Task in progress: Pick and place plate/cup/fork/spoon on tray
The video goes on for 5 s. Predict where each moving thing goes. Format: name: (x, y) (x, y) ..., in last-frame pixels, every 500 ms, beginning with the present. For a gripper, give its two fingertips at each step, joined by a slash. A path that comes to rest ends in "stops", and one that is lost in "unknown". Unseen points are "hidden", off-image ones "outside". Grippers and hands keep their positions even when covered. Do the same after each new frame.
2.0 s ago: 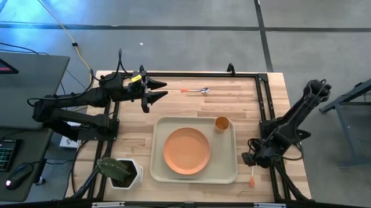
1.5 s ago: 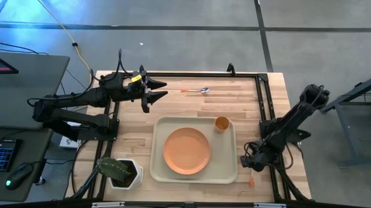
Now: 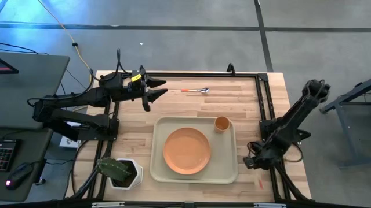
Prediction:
fork with orange handle: (257, 168) (237, 155) (226, 127) (219, 113) (218, 115) (223, 125) (231, 148) (231, 161) (229, 157) stops
robot's right gripper: (255, 168)/(255, 168) (237, 154)/(237, 154) (226, 128)/(226, 128) (218, 114)/(218, 114) (214, 115)/(214, 115) (225, 129)/(225, 129) (233, 149)/(233, 149) (230, 159)/(230, 159) (229, 155)/(229, 155) stops

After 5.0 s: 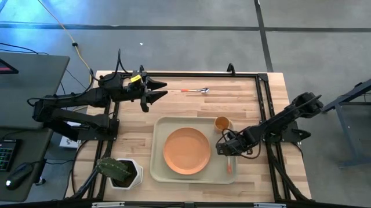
robot's right gripper: (228, 154)/(228, 154) (228, 154)/(229, 154) (226, 152)/(229, 152) (221, 119)/(222, 117) (215, 116)/(217, 114) (214, 115)/(215, 113) stops

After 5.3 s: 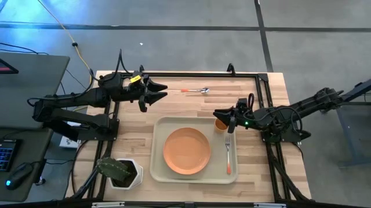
robot's right gripper: (214, 113)/(215, 111) (214, 113)/(215, 111) (213, 149)/(213, 149) (233, 156)/(233, 156) (231, 154)/(231, 154) (227, 152)/(227, 152) (231, 153)/(231, 153) (224, 150)/(228, 149) (222, 151)/(226, 151) stops

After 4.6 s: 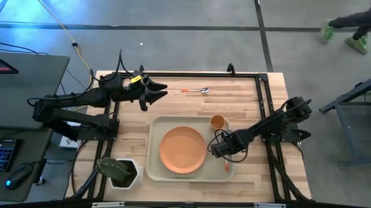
fork with orange handle: (225, 153) (224, 153) (217, 155) (212, 156) stops
robot's right gripper: (224, 152)/(225, 152) (224, 152)/(224, 152) (215, 154)/(215, 154) (211, 154)/(211, 154) (212, 155)/(212, 155) (212, 155)/(212, 155) (211, 155)/(214, 155) (221, 154)/(227, 153) (222, 133)/(225, 132) (221, 123)/(223, 119) (220, 119)/(222, 115)

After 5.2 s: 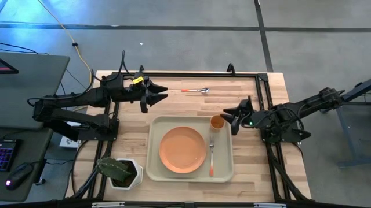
robot's left gripper: (168, 89)/(168, 95) (182, 84)/(184, 89) (190, 85)/(192, 92) (182, 88)/(184, 94) (181, 89)/(181, 89) (184, 92)/(184, 92) (185, 92)/(185, 92) (184, 93)/(184, 93) (178, 89)/(178, 89) (174, 71)/(174, 71) (166, 82)/(166, 82)
robot's right gripper: (221, 115)/(223, 111) (221, 114)/(224, 110) (221, 112)/(224, 108) (218, 113)/(221, 110) (215, 115)/(219, 112) (216, 114)/(219, 112) (216, 114)/(219, 112) (216, 114)/(219, 112) (214, 105)/(217, 103) (211, 85)/(215, 86) (205, 88)/(211, 91)

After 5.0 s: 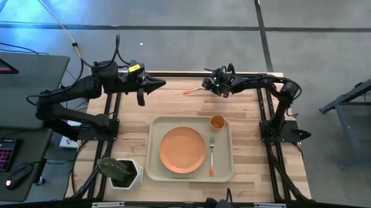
spoon with orange handle: (197, 89) (197, 89) (197, 87) (197, 82) (208, 105) (220, 127) (229, 145) (223, 162) (223, 163) (221, 159) (222, 158)
robot's left gripper: (166, 82)/(166, 82) (166, 83)/(166, 83) (166, 83)/(166, 83) (166, 84)/(166, 84) (166, 86)/(166, 86) (166, 89)/(166, 89) (168, 89)/(168, 89) stops
robot's right gripper: (205, 88)/(211, 91) (204, 84)/(208, 88) (207, 85)/(207, 86) (206, 76)/(206, 76) (220, 77)/(220, 77) (234, 116)/(234, 116) (228, 127)/(228, 127) (223, 146)/(223, 146) (224, 148)/(224, 148) (222, 144)/(222, 144) (223, 143)/(223, 143)

